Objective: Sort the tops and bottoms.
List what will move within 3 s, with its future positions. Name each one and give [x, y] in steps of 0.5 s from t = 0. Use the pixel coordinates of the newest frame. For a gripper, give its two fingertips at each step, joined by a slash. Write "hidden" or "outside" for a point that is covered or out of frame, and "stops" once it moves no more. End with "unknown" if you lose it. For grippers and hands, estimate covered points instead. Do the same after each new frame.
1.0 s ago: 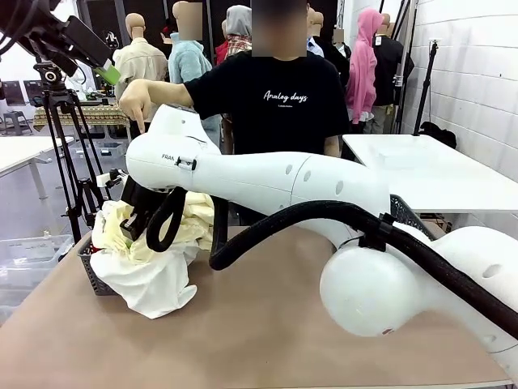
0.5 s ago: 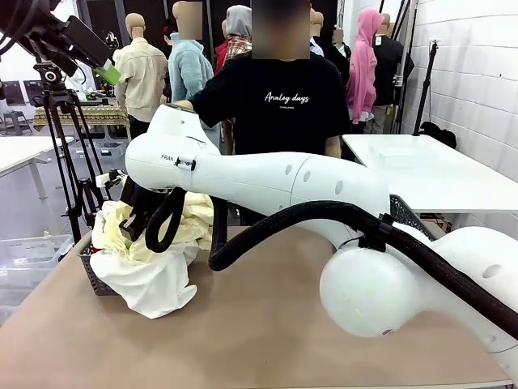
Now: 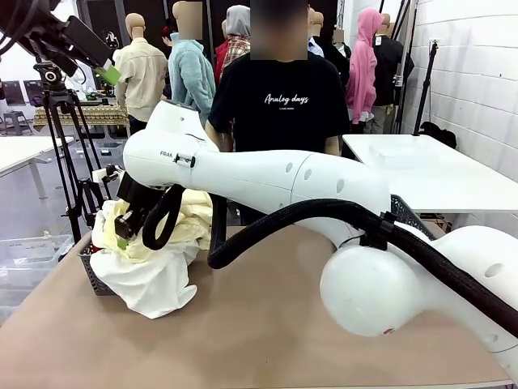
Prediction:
robot's right gripper: [131, 242]/[124, 246] [128, 212]/[108, 223] [126, 191]/[100, 204] stops

